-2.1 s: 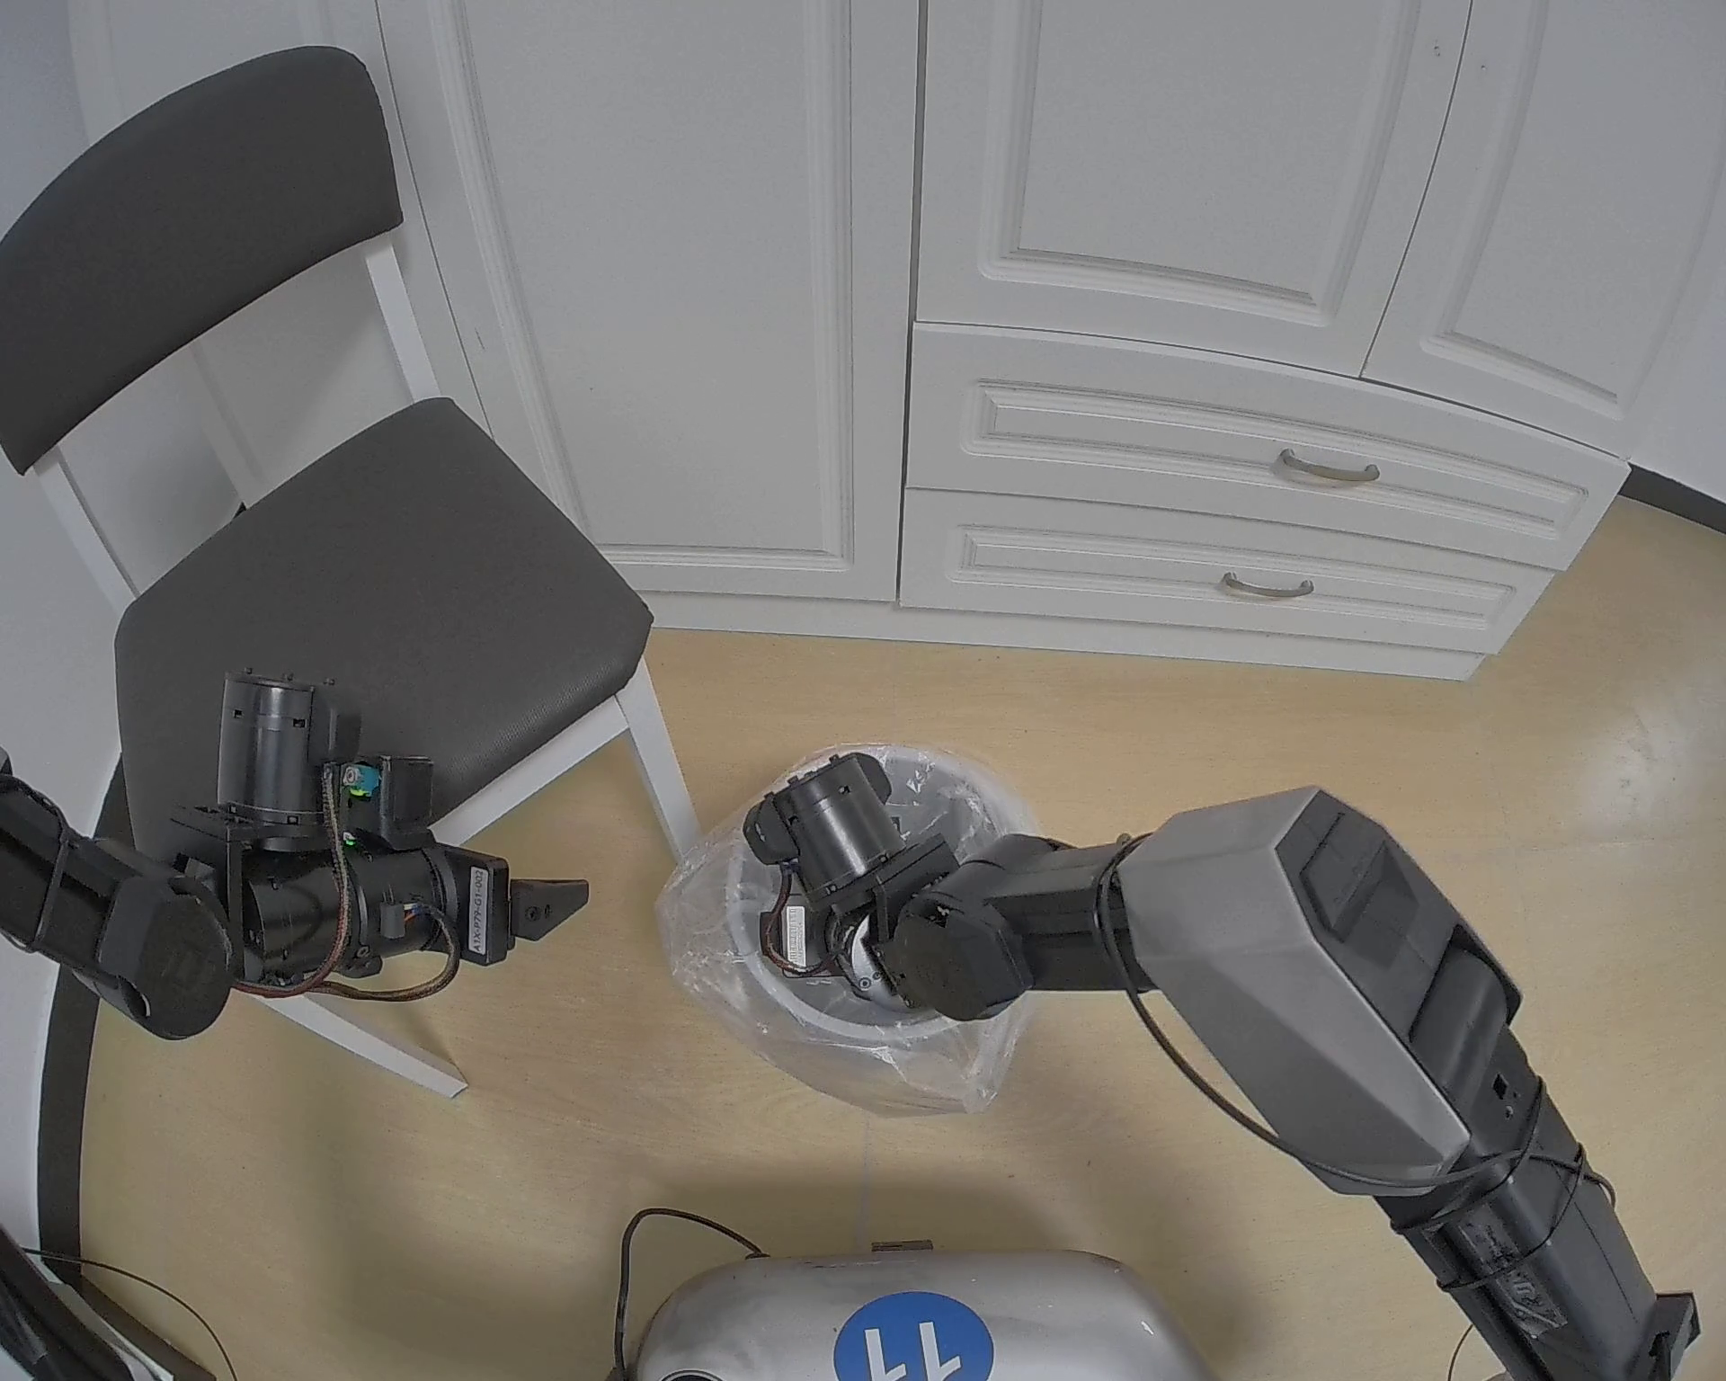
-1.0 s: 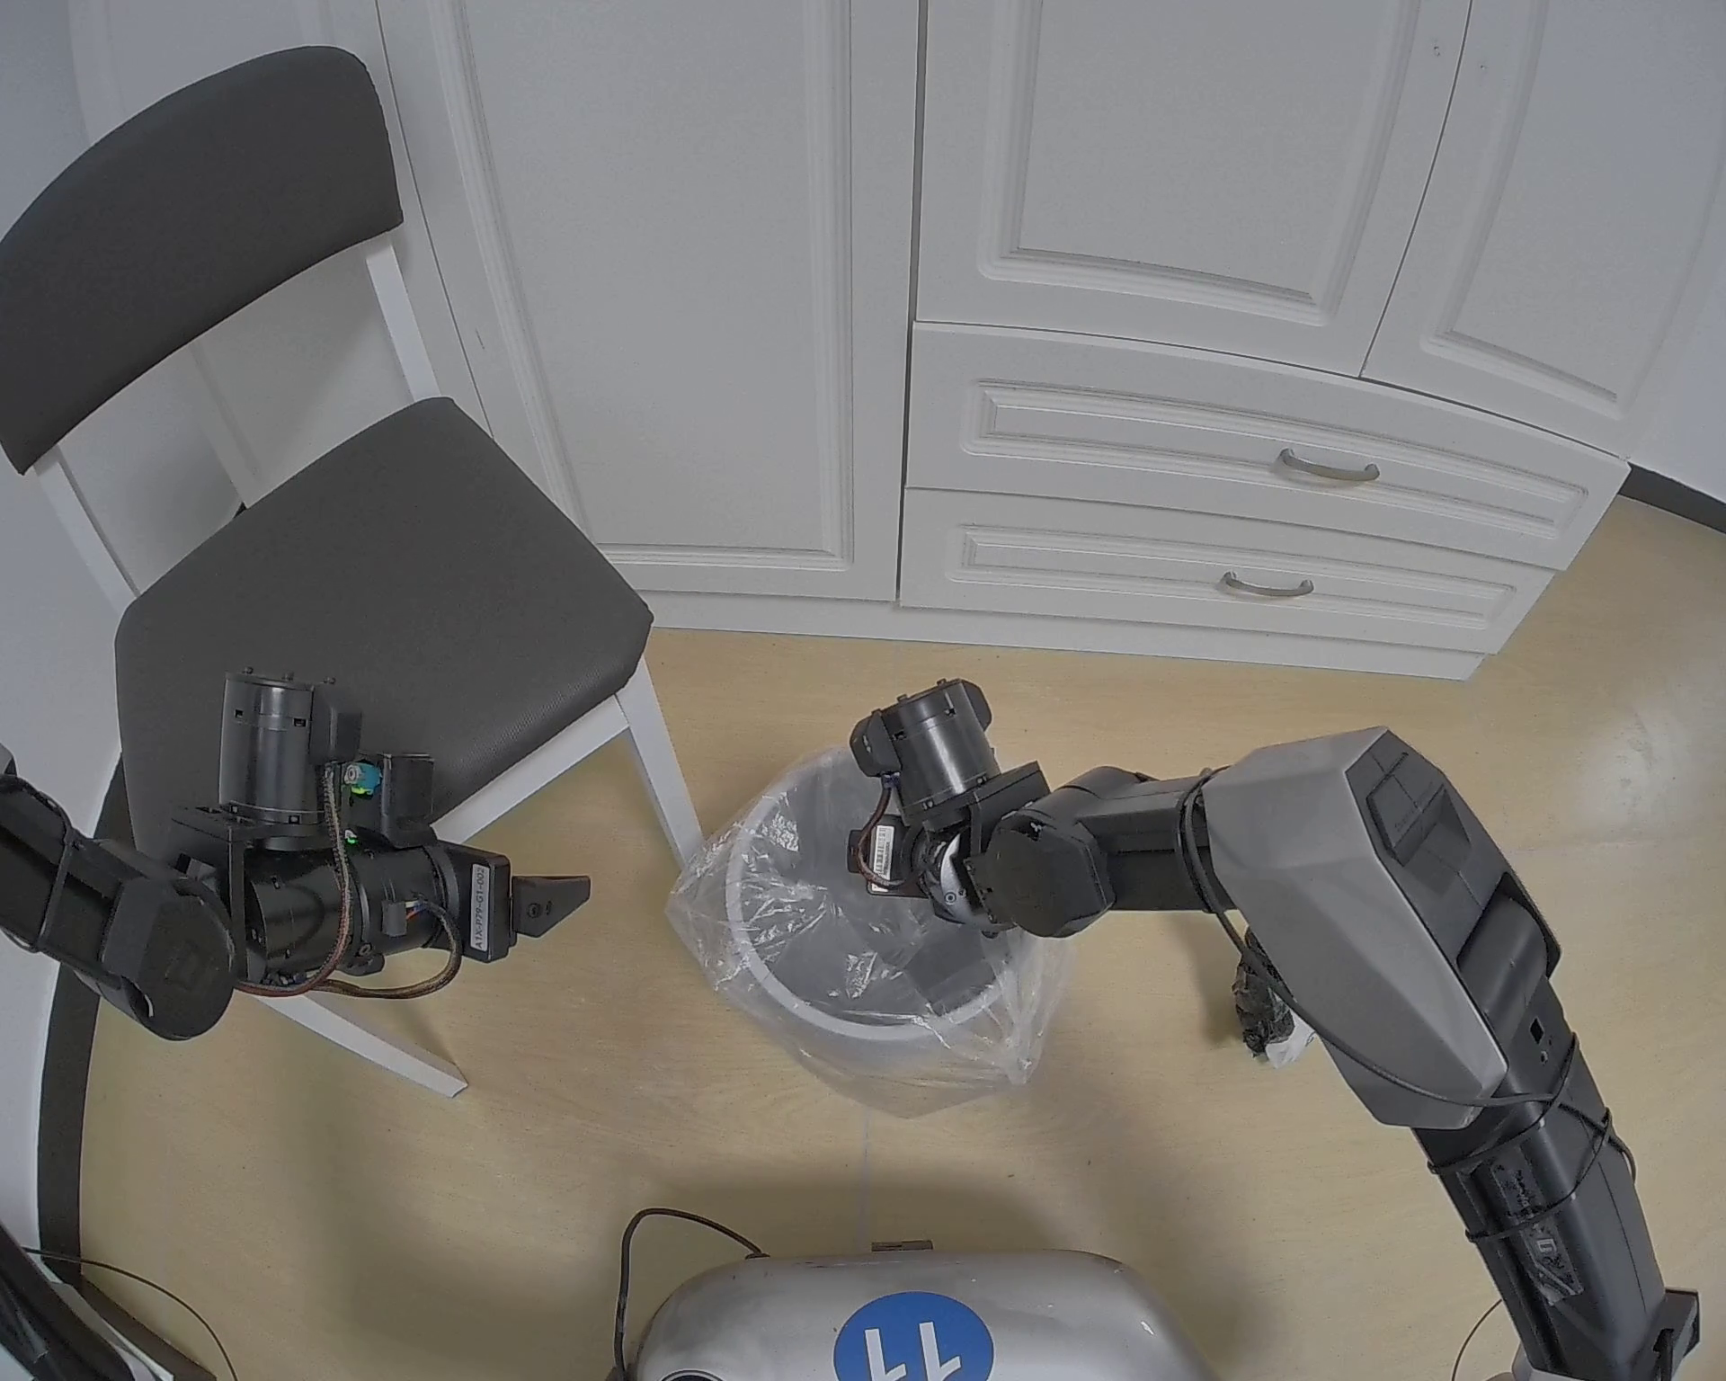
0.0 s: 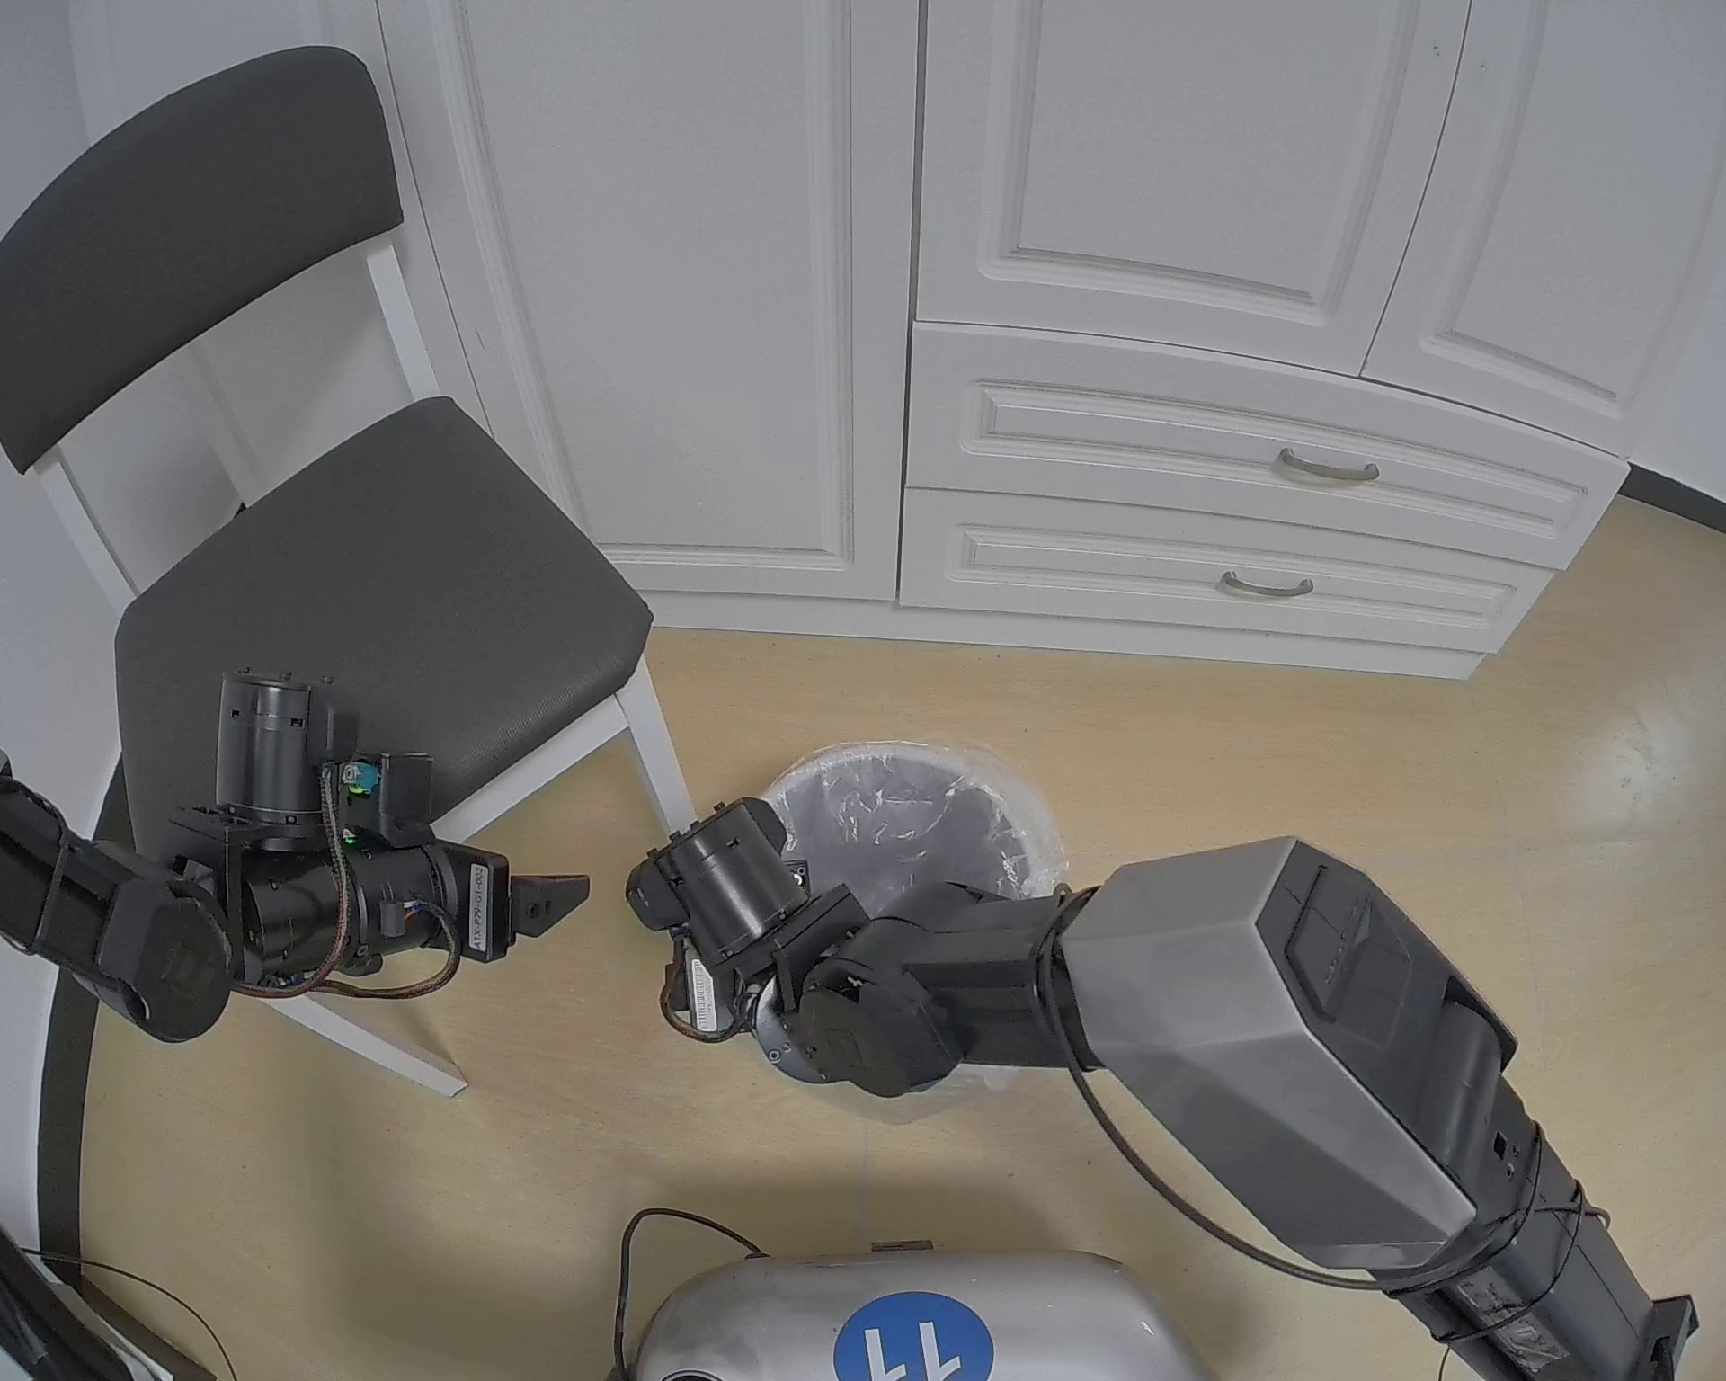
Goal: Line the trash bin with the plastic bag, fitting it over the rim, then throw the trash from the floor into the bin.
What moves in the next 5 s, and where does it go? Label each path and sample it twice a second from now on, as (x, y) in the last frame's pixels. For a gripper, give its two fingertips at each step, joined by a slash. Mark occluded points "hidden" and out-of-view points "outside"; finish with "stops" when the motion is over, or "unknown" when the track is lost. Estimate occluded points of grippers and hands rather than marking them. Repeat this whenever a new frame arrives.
robot's left gripper: (452, 849)/(579, 880) (450, 849)/(576, 879) (450, 849)/(577, 879) (450, 848)/(576, 879) (447, 844)/(574, 875) (452, 846)/(579, 877) (546, 904)/(676, 949) (634, 927)/(760, 970) (691, 901)/(819, 927) (649, 939)/(775, 954) (632, 941)/(762, 936)
robot's right gripper: (686, 975)/(829, 961) (725, 964)/(864, 955) (792, 936)/(920, 939) (725, 977)/(859, 978) (653, 1060)/(793, 1048) (673, 1044)/(817, 1026) (847, 856)/(997, 846) (1034, 791)/(1163, 790) (1068, 797)/(1191, 796) (1062, 823)/(1184, 818) (1064, 822)/(1185, 817)

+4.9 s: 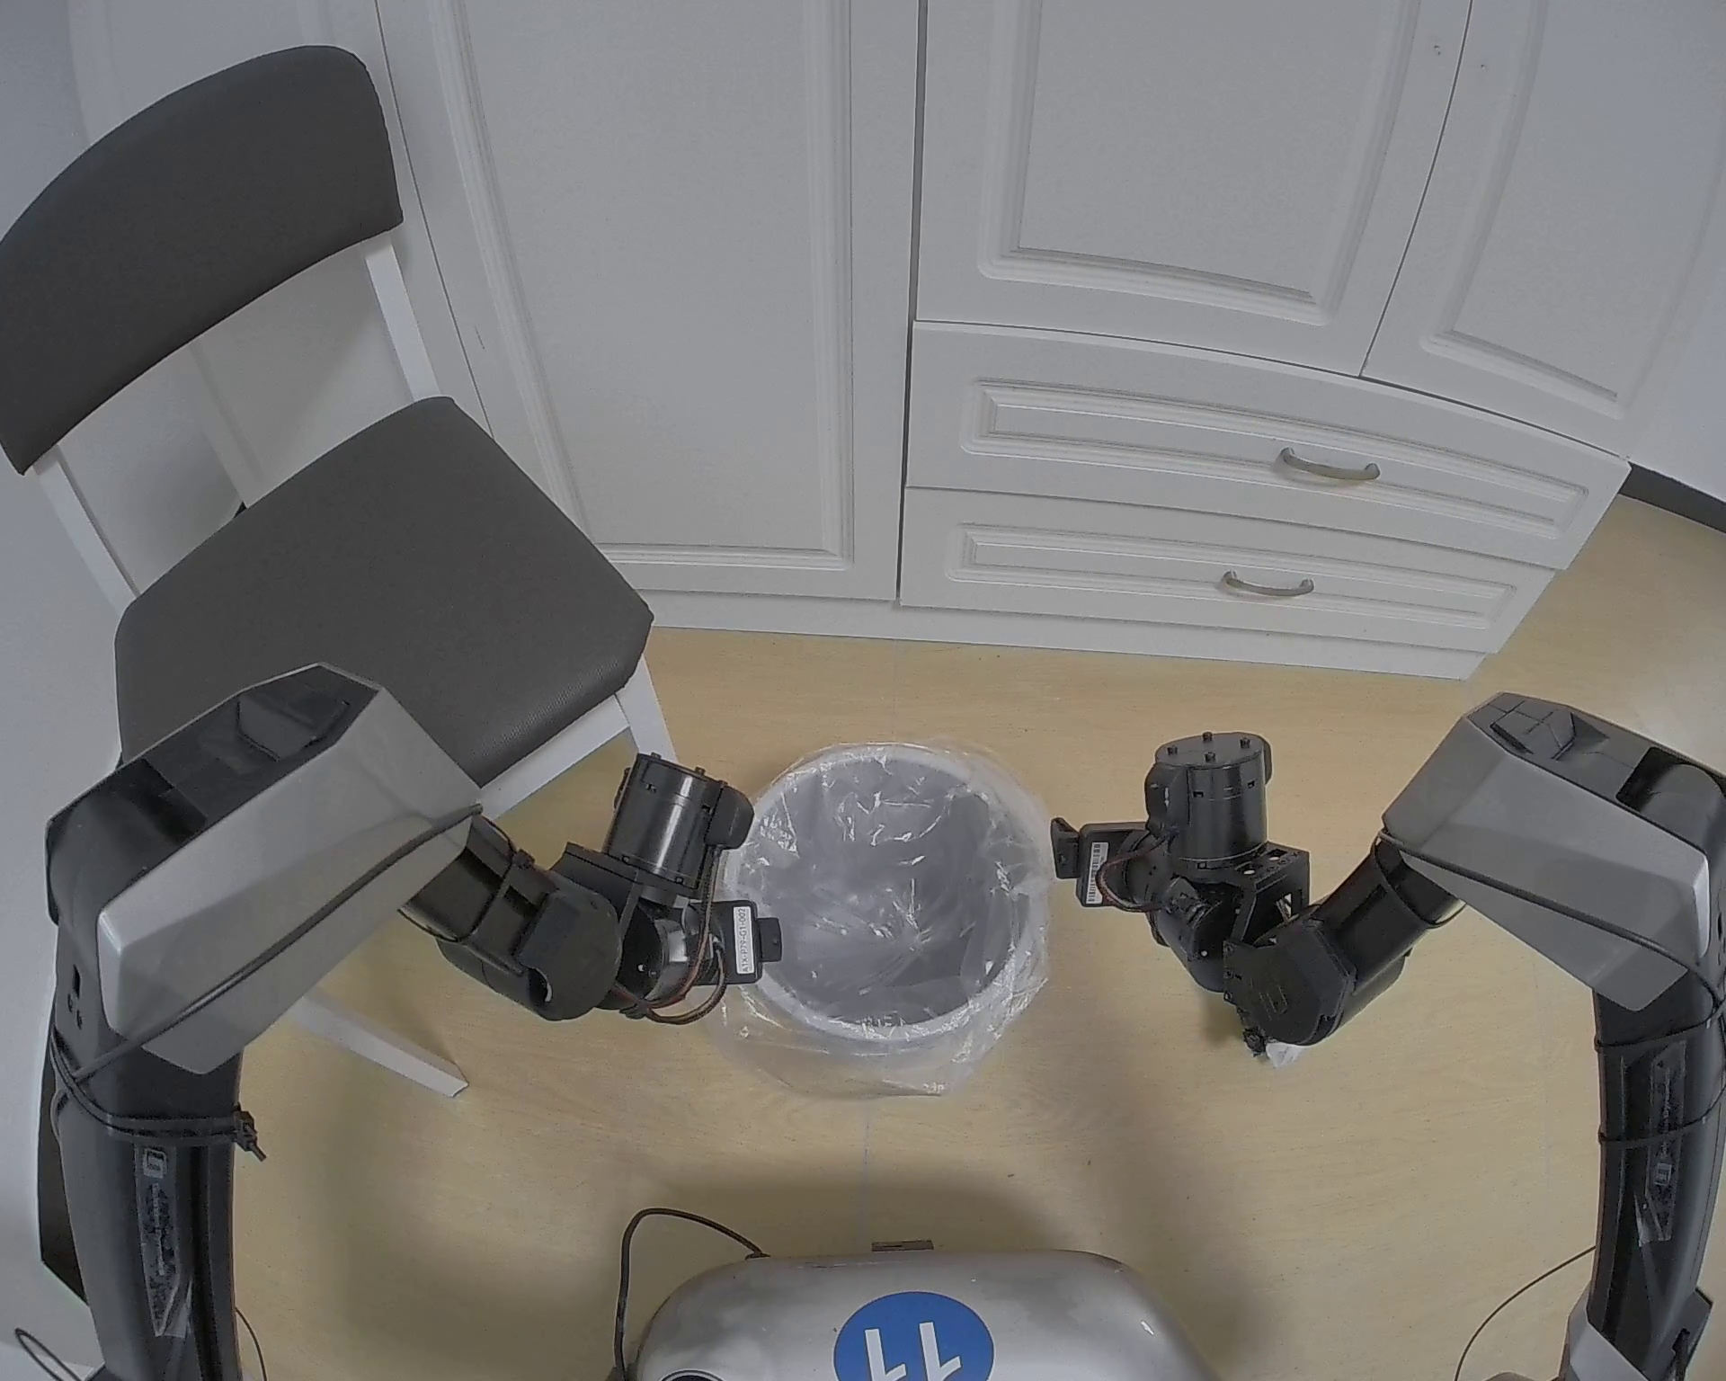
white round trash bin: (885, 895) (885, 895) (885, 895) (885, 895) (891, 893) (906, 888) (921, 883) (929, 879) (925, 878) (920, 877) (900, 892)
clear plastic bag: (868, 917) (868, 917) (868, 917) (874, 920) (888, 923) (905, 916) (921, 910) (929, 905) (925, 903) (920, 901) (903, 919)
robot's left gripper: (639, 941)/(767, 937) (595, 939)/(721, 953) (562, 919)/(672, 945) (603, 913)/(706, 934) (653, 919)/(752, 941) (698, 924)/(793, 950) (687, 942)/(782, 973) (654, 946)/(758, 983) (682, 835)/(802, 860) (719, 746)/(841, 763) (770, 729)/(886, 722)
robot's right gripper: (1063, 823)/(1185, 818) (1065, 819)/(1186, 814) (1075, 811)/(1196, 808) (1087, 821)/(1203, 819) (1090, 830)/(1199, 832) (1084, 852)/(1189, 857) (1090, 864)/(1195, 868) (1123, 833)/(1230, 833) (1149, 793)/(1257, 796) (1116, 781)/(1220, 801) (1048, 762)/(1136, 810)

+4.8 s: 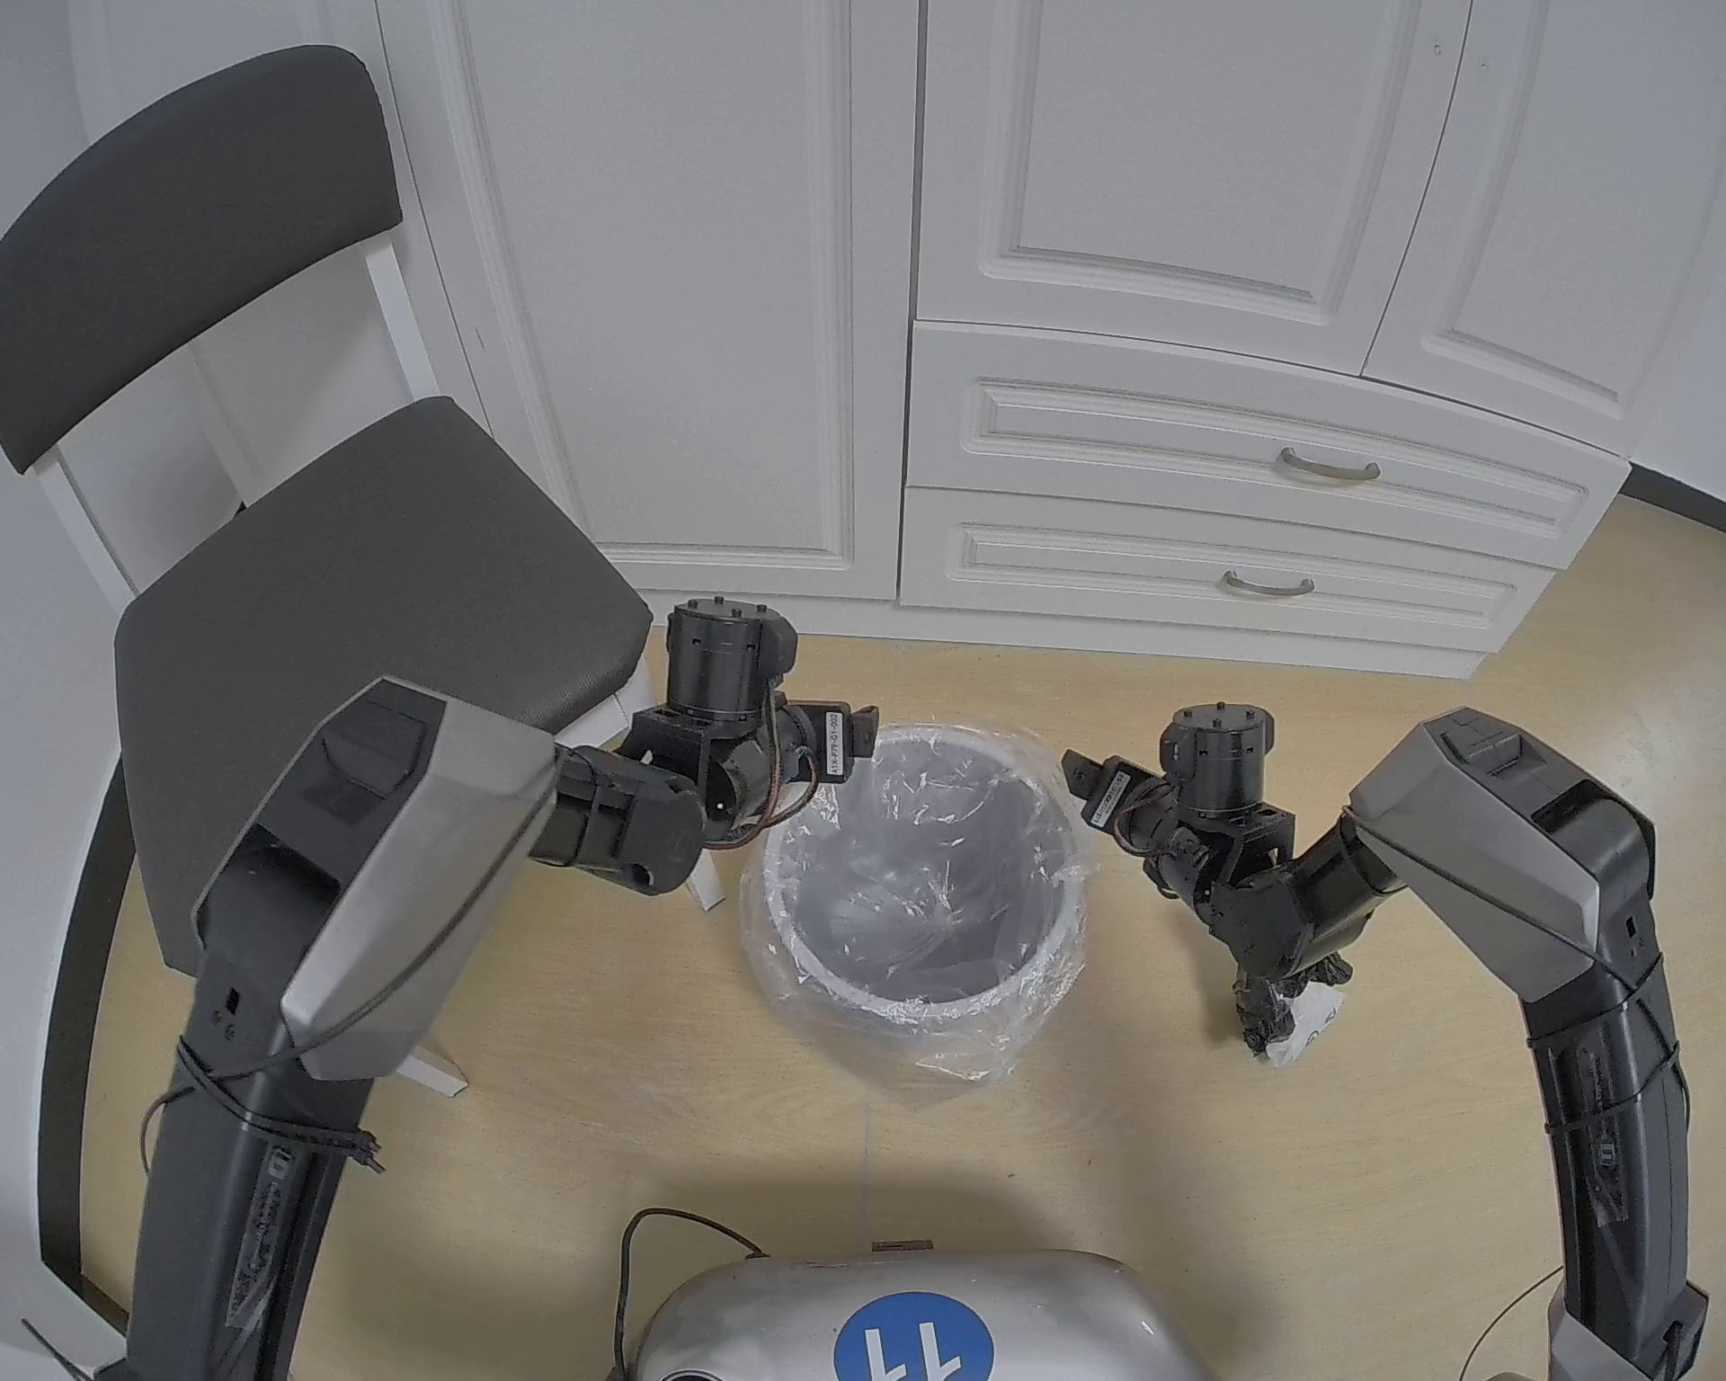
white round trash bin: (920, 877) (871, 914) (874, 925) (898, 990) (898, 990) (898, 990) (898, 990) (898, 990) (920, 976) stops
clear plastic bag: (920, 901) (879, 947) (882, 955) (906, 1009) (906, 1009) (906, 1009) (906, 1009) (906, 1009) (930, 998) stops
robot's left gripper: (751, 708)/(871, 713) (772, 751)/(886, 743) (762, 777)/(877, 767) (806, 846)/(931, 839) (752, 803)/(878, 789) (591, 931)/(722, 937) (539, 992)/(663, 1004) (611, 1028)/(733, 1048) (635, 1004)/(755, 1022) (619, 1007)/(739, 1024) (611, 1012)/(733, 1033)
robot's right gripper: (1074, 757)/(1167, 800) (1028, 836)/(1121, 871) (1061, 817)/(1154, 849) (1082, 784)/(1174, 820) (1101, 765)/(1195, 799) (1157, 781)/(1258, 791) (1217, 796)/(1318, 796) (1248, 788)/(1346, 791) (1254, 807)/(1352, 806) (1253, 831)/(1349, 826) (1220, 829)/(1307, 841)

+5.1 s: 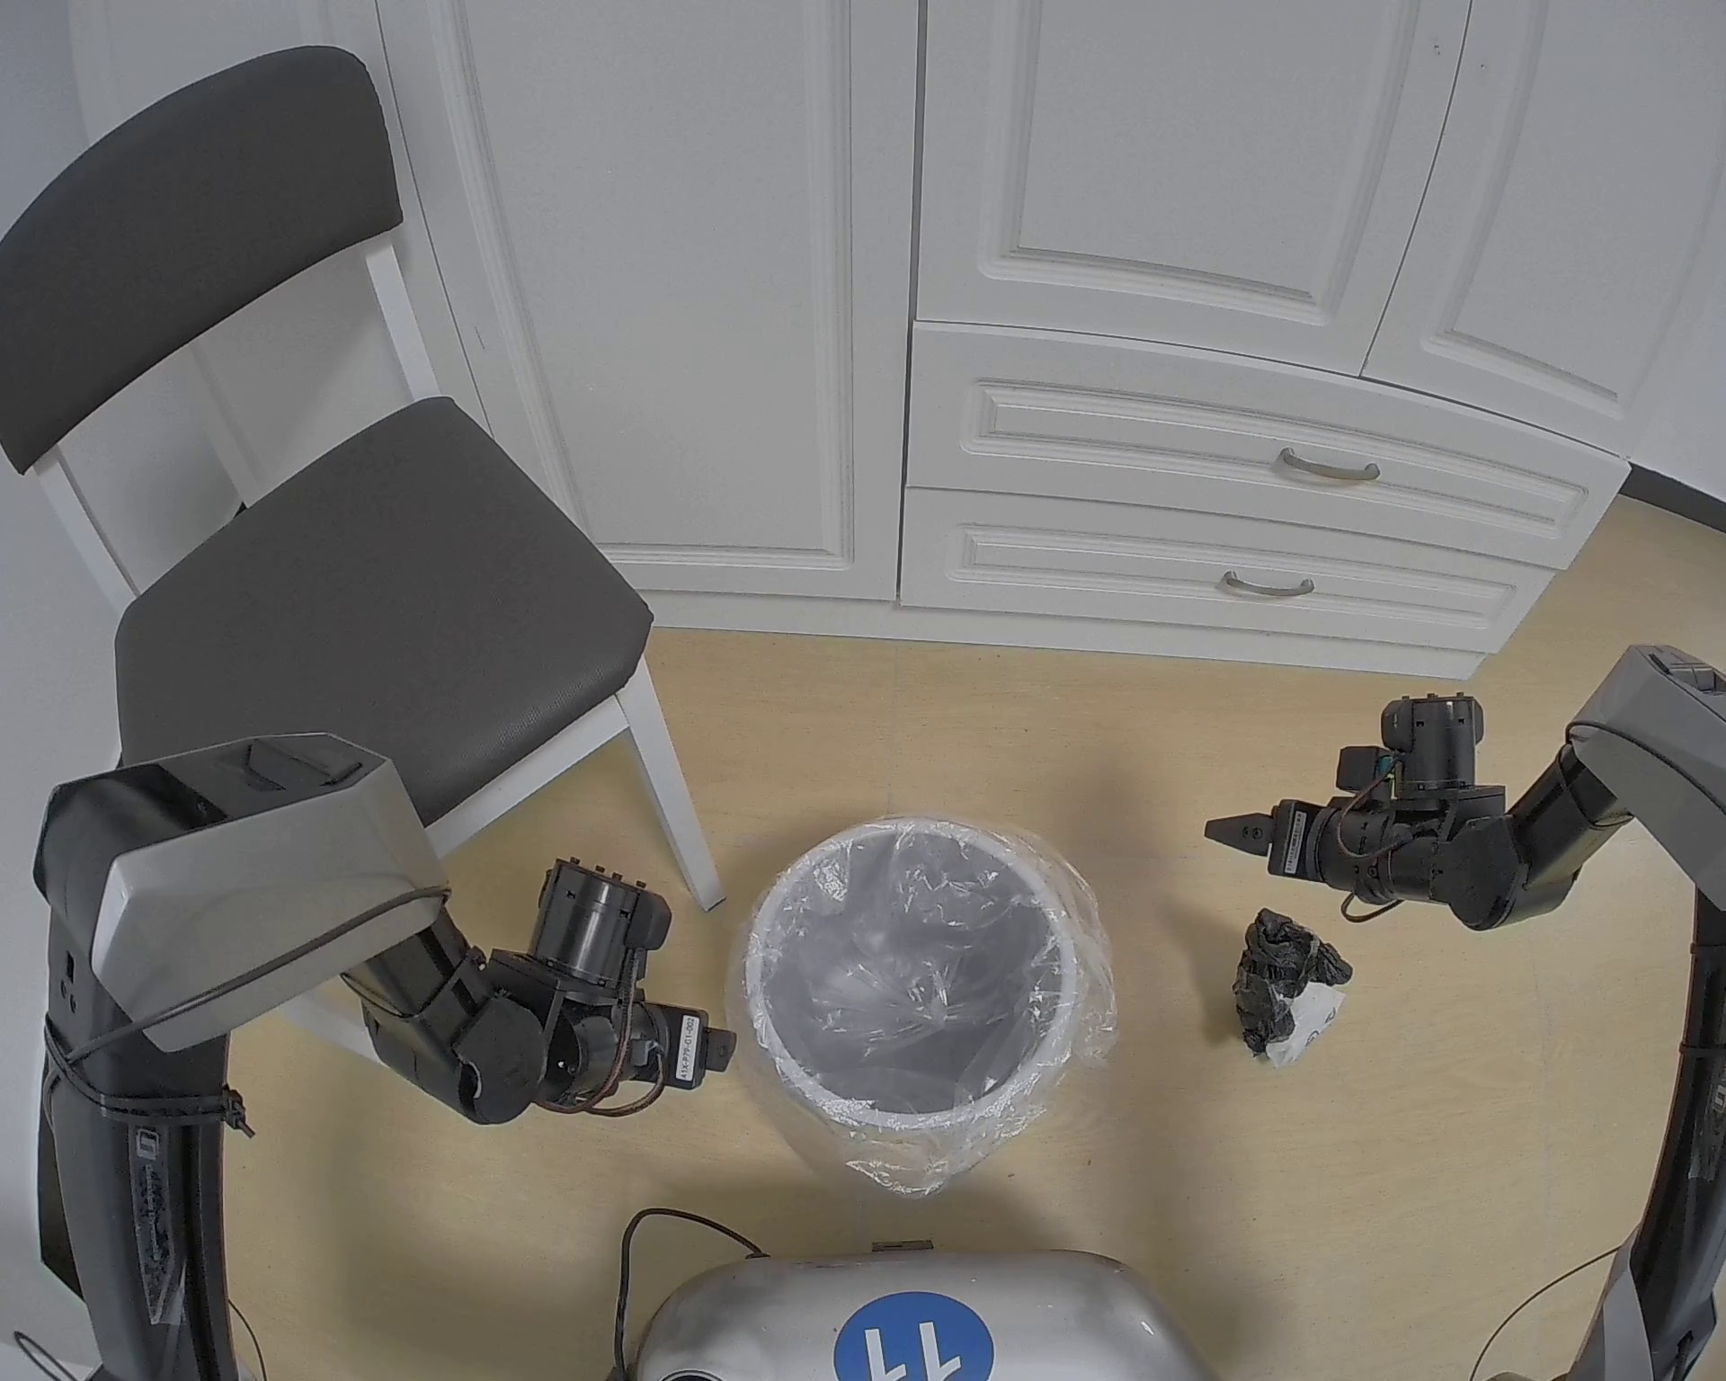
crumpled black and white trash: (1292, 985) (1292, 985) (1292, 985) (1292, 985) (1292, 985) (1286, 988) (1285, 956) (1286, 898) (1205, 825) (1019, 874) (975, 913)
robot's left gripper: (606, 1013)/(728, 1036) (581, 1029)/(703, 1060) (552, 1038)/(673, 1068) (535, 1016)/(659, 1045) (518, 1023)/(643, 1055) (514, 1017)/(640, 1049) (506, 997)/(634, 1028) (502, 971)/(632, 1003) (489, 923)/(622, 953) (477, 885)/(613, 914) (470, 869)/(607, 896)
robot's right gripper: (1213, 830)/(1296, 846) (1233, 811)/(1304, 840) (1271, 842)/(1338, 868) (1281, 863)/(1356, 880) (1242, 925)/(1318, 934) (1233, 946)/(1312, 951) (1279, 944)/(1283, 943) (1308, 860)/(1313, 858) (1250, 781)/(1256, 780) (1072, 817)/(1078, 817) (970, 884)/(976, 883)

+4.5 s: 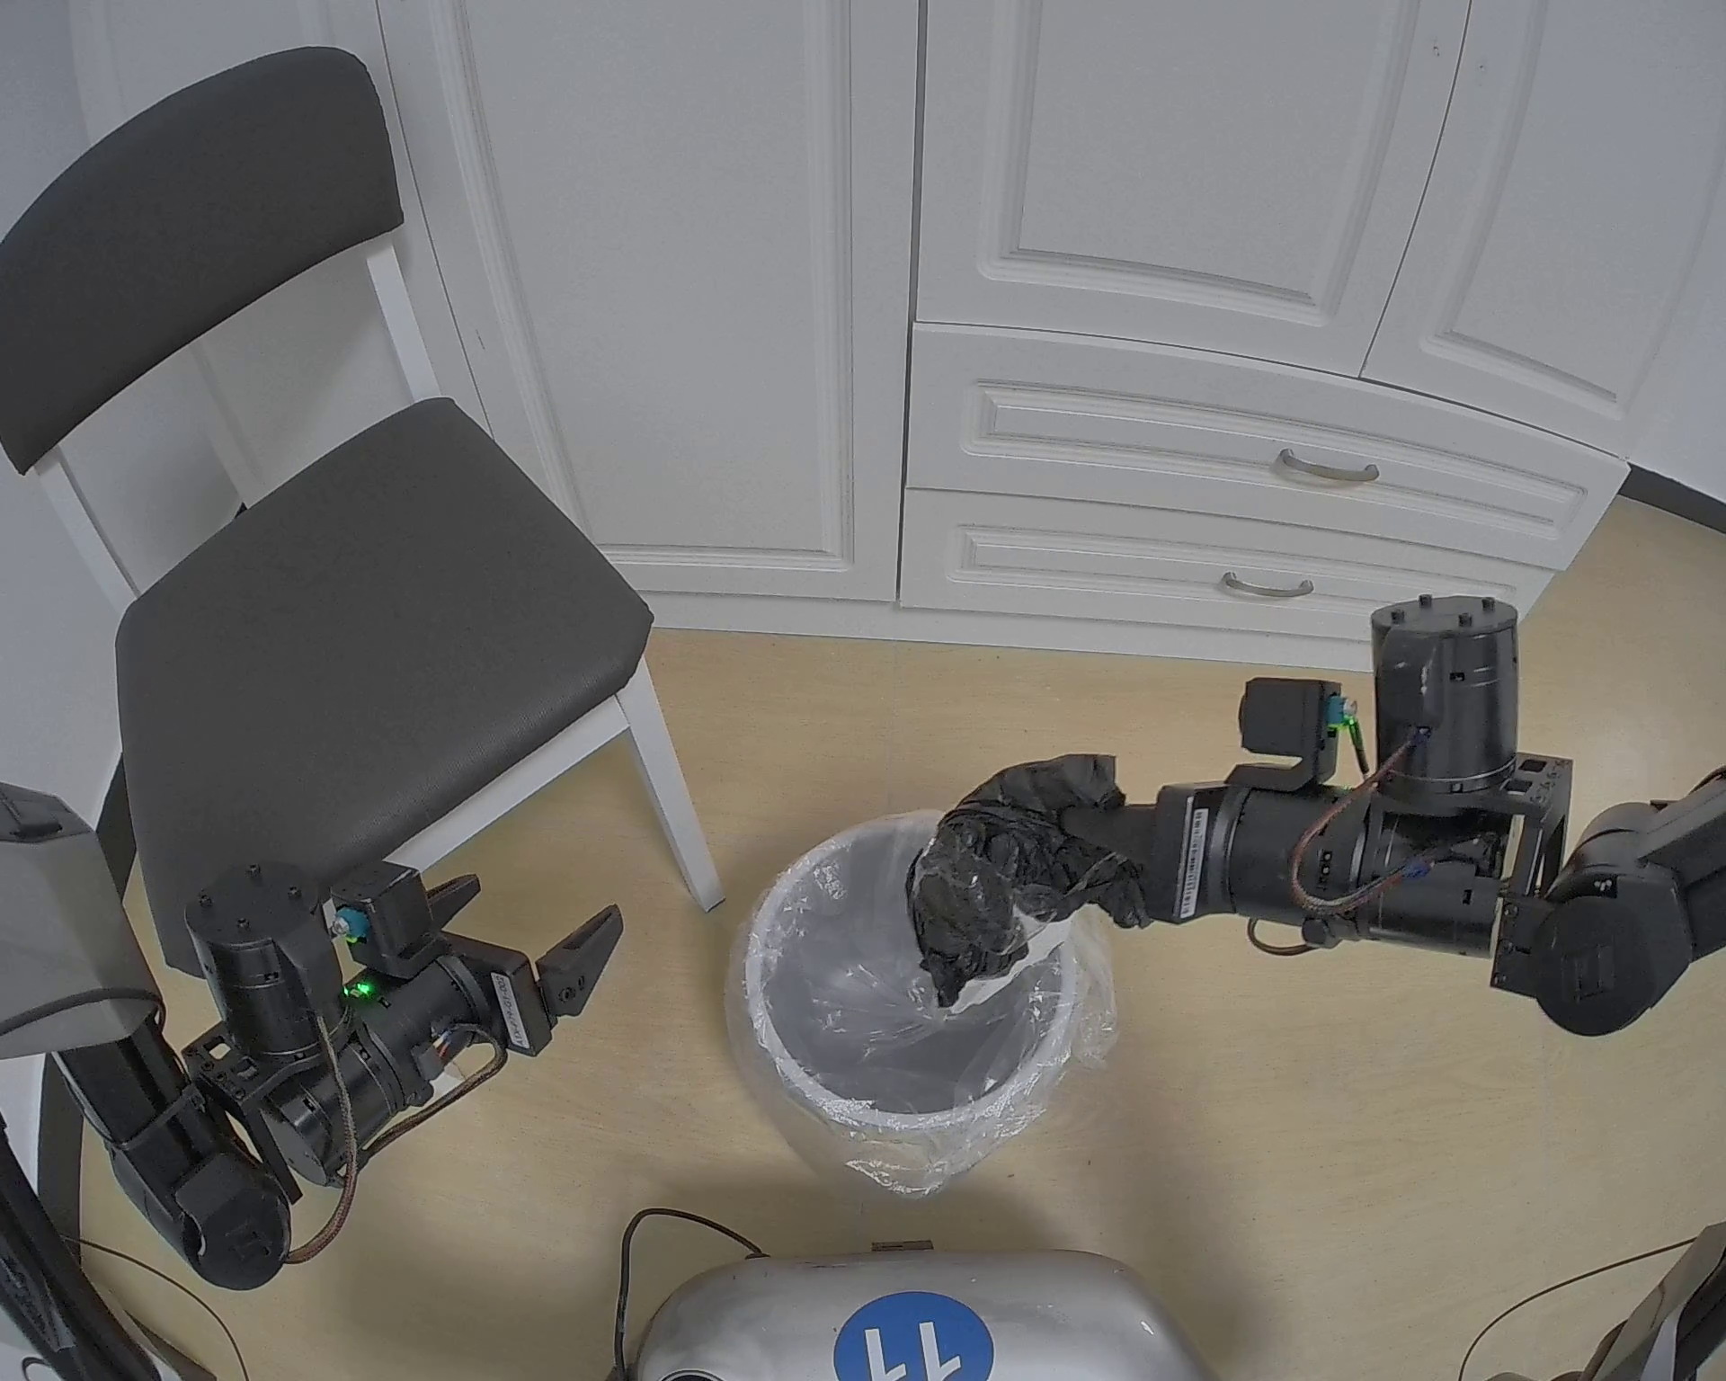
crumpled black and white trash: (1019, 874) (975, 913) (931, 951) (887, 990) (895, 1009) (913, 1006) (939, 989) (937, 991) (916, 1007) (895, 1022) (895, 1022)
robot's left gripper: (477, 885)/(613, 914) (470, 869)/(607, 896) (470, 867)/(608, 895) (472, 868)/(609, 897) (474, 871)/(612, 900) (479, 873)/(616, 903) (487, 879)/(625, 910) (486, 879)/(625, 910) (500, 894)/(640, 929) (498, 930)/(643, 971) (381, 857)/(527, 891)
robot's right gripper: (1072, 817)/(1078, 817) (970, 884)/(976, 883) (925, 916)/(932, 916) (912, 954)/(918, 954) (914, 983)/(920, 983) (862, 980)/(967, 978) (876, 980)/(989, 961) (845, 957)/(974, 924) (871, 971)/(998, 942) (1063, 927)/(1184, 901) (1234, 866)/(1353, 835)

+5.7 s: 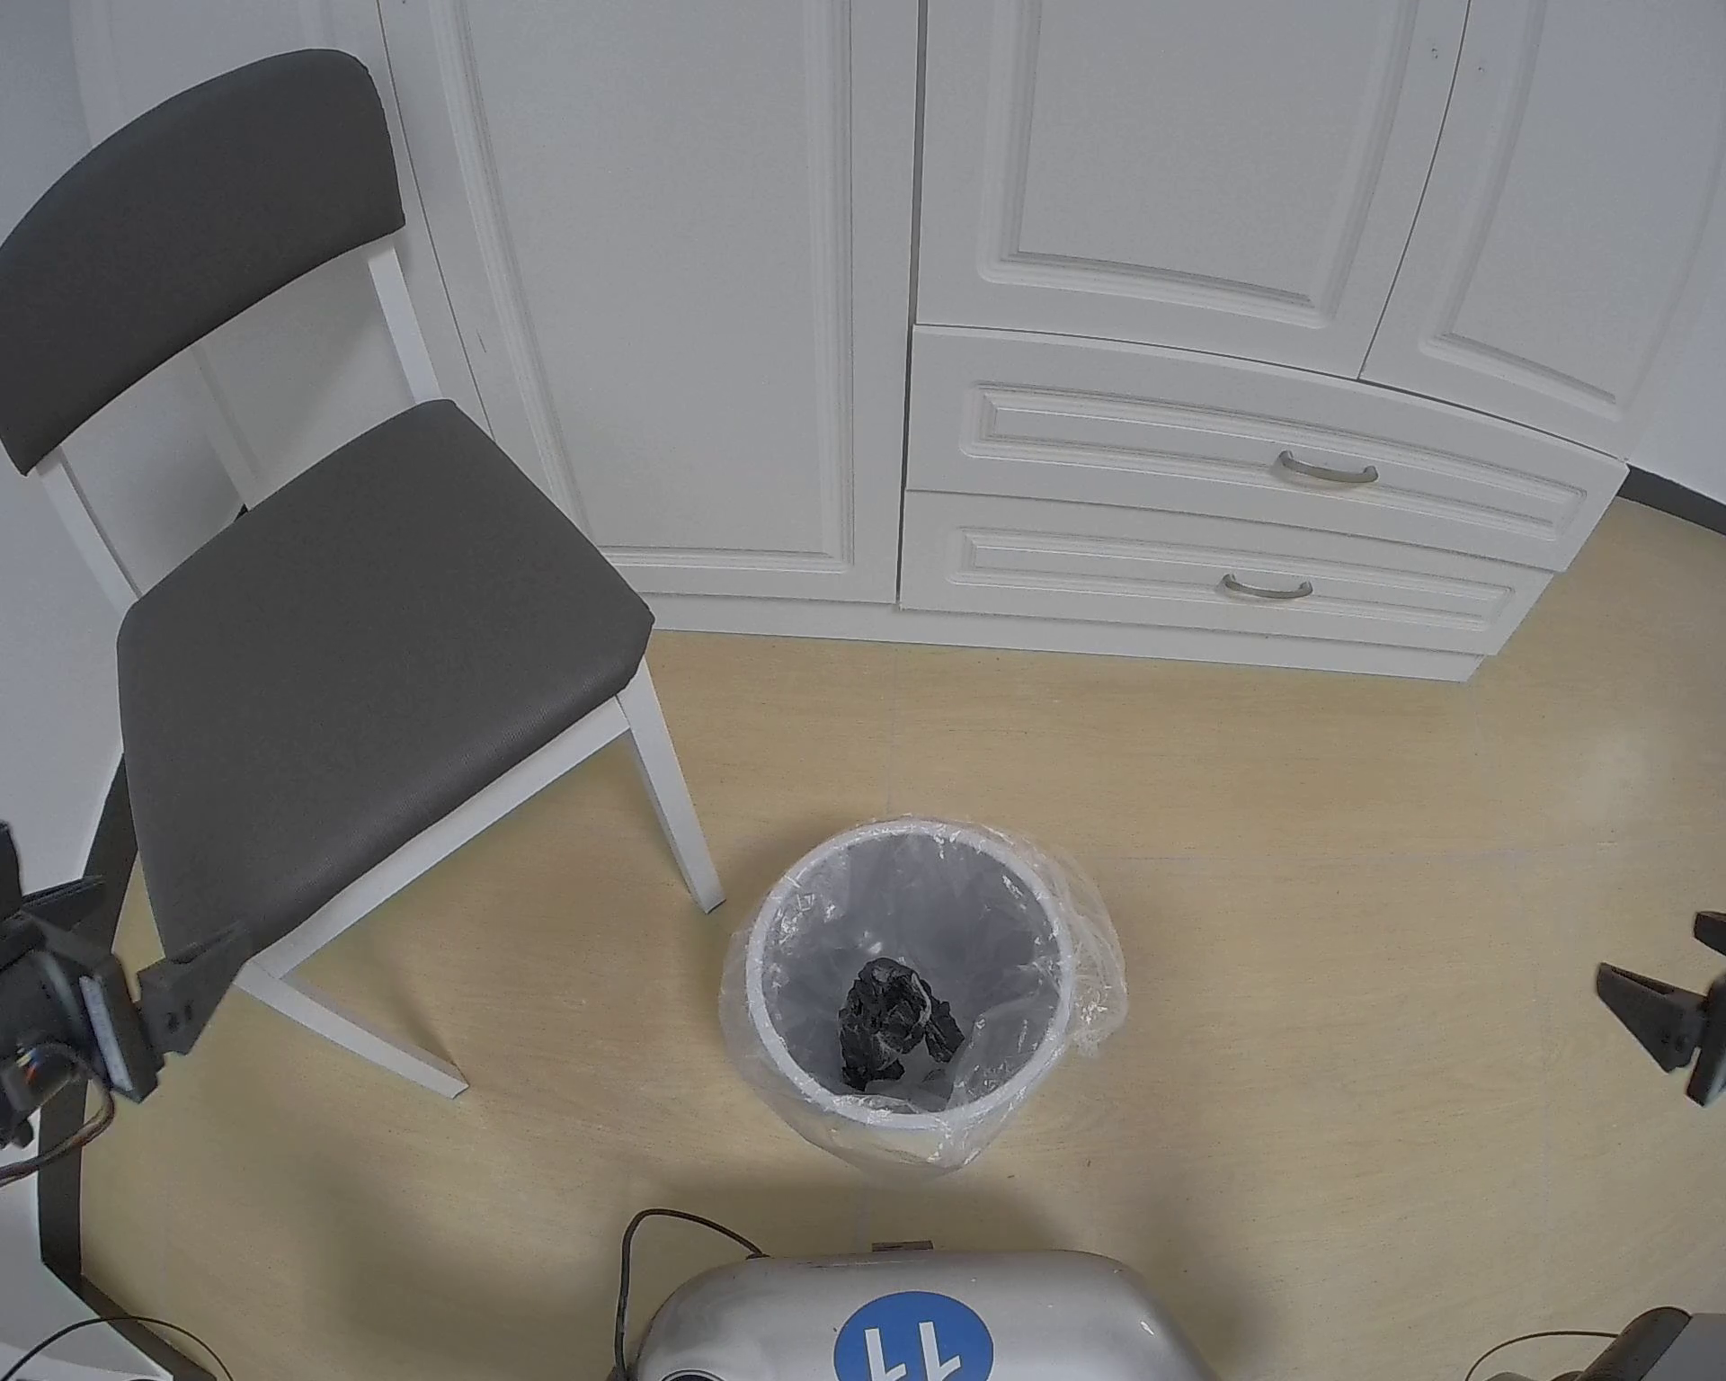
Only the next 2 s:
robot's left gripper: (104, 890)/(239, 930) outside/(40, 1109) outside outside/(31, 1190) outside/(54, 1134)
robot's right gripper: (1602, 970)/(1695, 921) (1696, 1133)/outside (1575, 1269)/(1662, 1165) (1603, 1197)/(1691, 1101) (1603, 1184)/(1695, 1103)

